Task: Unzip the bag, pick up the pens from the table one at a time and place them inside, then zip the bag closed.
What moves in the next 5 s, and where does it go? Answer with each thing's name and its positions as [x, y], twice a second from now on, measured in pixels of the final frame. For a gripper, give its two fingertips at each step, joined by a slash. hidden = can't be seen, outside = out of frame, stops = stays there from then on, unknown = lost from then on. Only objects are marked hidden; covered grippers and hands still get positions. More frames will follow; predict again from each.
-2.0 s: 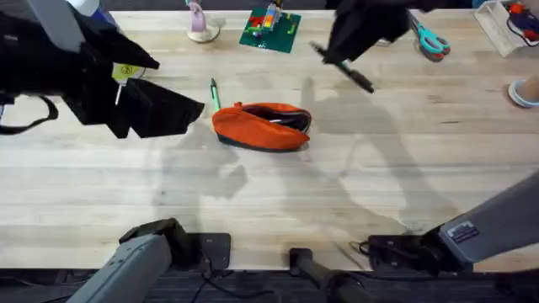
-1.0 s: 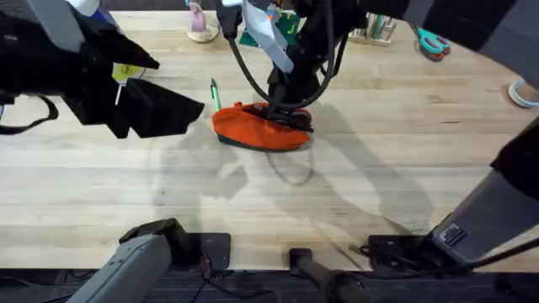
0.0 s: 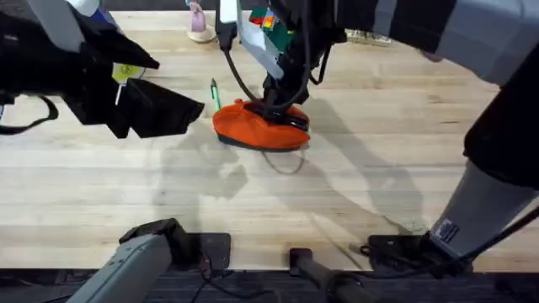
robot's left gripper: [159, 65]/[199, 100] [159, 65]/[199, 100] [159, 65]/[199, 100] [159, 65]/[199, 100] [159, 65]/[199, 100] [159, 65]/[199, 100] [159, 65]/[199, 100] [159, 65]/[199, 100] [154, 53]/[196, 90] [118, 60]/[169, 59] [153, 69]/[191, 56]
robot's right gripper: [263, 114]/[263, 114] [259, 115]/[259, 105] [262, 132]/[260, 101] [258, 127]/[263, 96] [253, 95]/[268, 65] [255, 86]/[278, 64] [286, 64]/[322, 48] [317, 31]/[360, 12] stops

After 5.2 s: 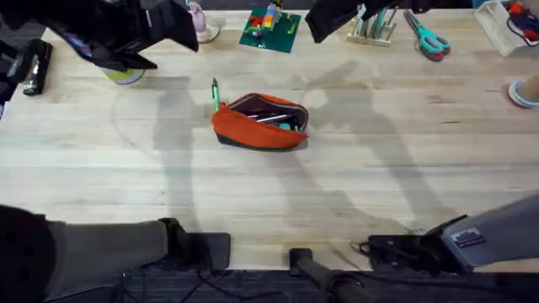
green pen: [216, 99] [216, 99] [216, 99] [216, 99] [217, 99] [217, 98] [215, 88] [210, 62] [204, 51] [194, 61] [216, 60]
robot's left gripper: [157, 64]/[193, 46] [177, 57]/[218, 43] [191, 86]/[226, 73] [199, 105]/[231, 95] [201, 106]/[233, 96] [219, 100]/[220, 100] [216, 101]/[216, 101] [208, 63]/[208, 63] [209, 47]/[209, 47] [194, 44]/[194, 44] [210, 60]/[210, 60]
robot's right gripper: [319, 35]/[362, 15] [321, 39]/[364, 19] [321, 40]/[364, 20] [321, 40]/[364, 20] [321, 40]/[364, 20] [324, 43]/[366, 23] [344, 25]/outside [352, 30]/outside [354, 33]/outside [358, 32]/outside [376, 41]/[421, 3]

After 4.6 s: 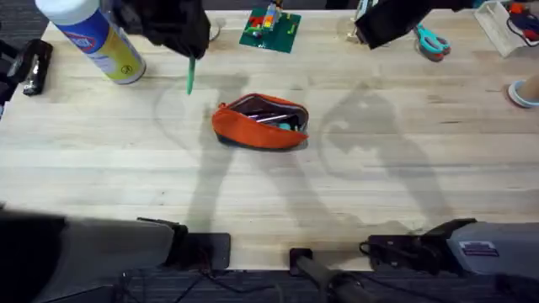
green pen: [192, 64] [221, 59] [252, 67] [282, 84] [284, 93] [279, 101] [275, 108] [271, 117] [269, 122] stops
robot's left gripper: [194, 51]/[194, 51] [218, 61]/[218, 61] [254, 60]/[254, 61] [285, 87]/[285, 87] [285, 97]/[285, 97] [281, 104]/[281, 105] [272, 110]/[272, 110] [268, 120]/[268, 121] [265, 107]/[269, 137] [263, 94]/[268, 128] [231, 61]/[243, 102]
robot's right gripper: [362, 30]/outside [382, 44]/[428, 3] [441, 54]/outside [441, 68]/outside [388, 117]/[431, 67] [382, 121]/[424, 73] [384, 120]/[426, 72] [386, 118]/[429, 71] [386, 118]/[429, 71] [386, 117]/[429, 70] [374, 108]/[415, 65]

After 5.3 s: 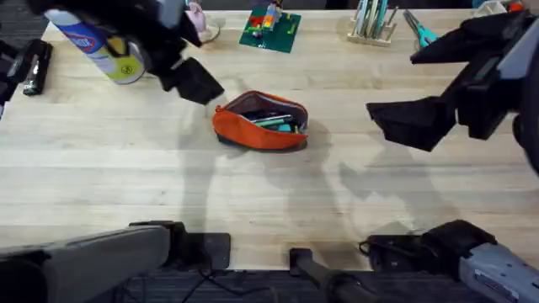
robot's left gripper: [203, 46]/[223, 86] [179, 67]/[202, 101] [154, 82]/[179, 113] [156, 87]/[176, 126] [161, 94]/[179, 129] stops
robot's right gripper: [371, 101]/[412, 58] [370, 94]/[413, 50] [369, 93]/[412, 50] [357, 95]/[395, 58] [356, 95]/[394, 58] [356, 95]/[394, 59] [342, 76]/[380, 41] [272, 90]/[299, 56] [232, 83]/[262, 56] [192, 98]/[223, 69] [189, 106]/[218, 78]

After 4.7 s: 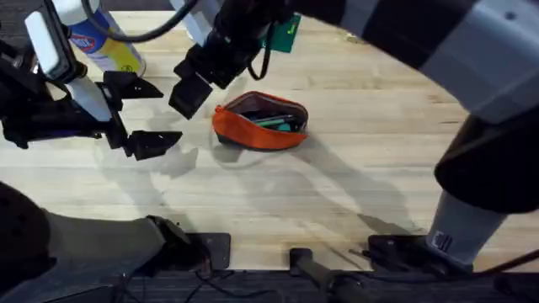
robot's right gripper: [189, 108]/[219, 79] [188, 105]/[217, 77] [196, 111]/[222, 85] [202, 118]/[225, 95] [207, 115]/[223, 100] [215, 107]/[215, 107] [207, 95]/[207, 95] [205, 90]/[205, 90] [206, 71]/[216, 63] [194, 76]/[225, 49] [198, 89]/[228, 59]

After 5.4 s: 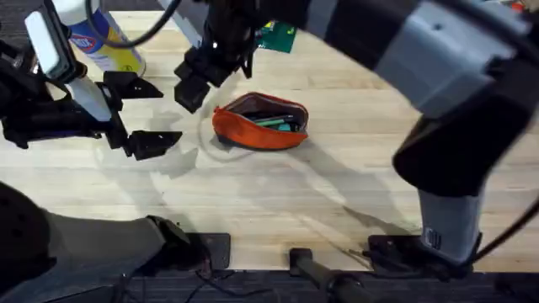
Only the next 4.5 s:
robot's left gripper: [164, 96]/[181, 130] [164, 96]/[181, 130] [164, 96]/[181, 130] [164, 96]/[181, 130] [164, 96]/[181, 130] [164, 96]/[181, 130] [164, 96]/[181, 129] [160, 91]/[178, 126] [166, 97]/[183, 130] [176, 92]/[191, 125]
robot's right gripper: [198, 100]/[227, 71] [201, 116]/[227, 89] [205, 121]/[227, 98] [215, 110]/[215, 110] [213, 109]/[213, 109] [211, 94]/[211, 94] [215, 87]/[215, 87] stops

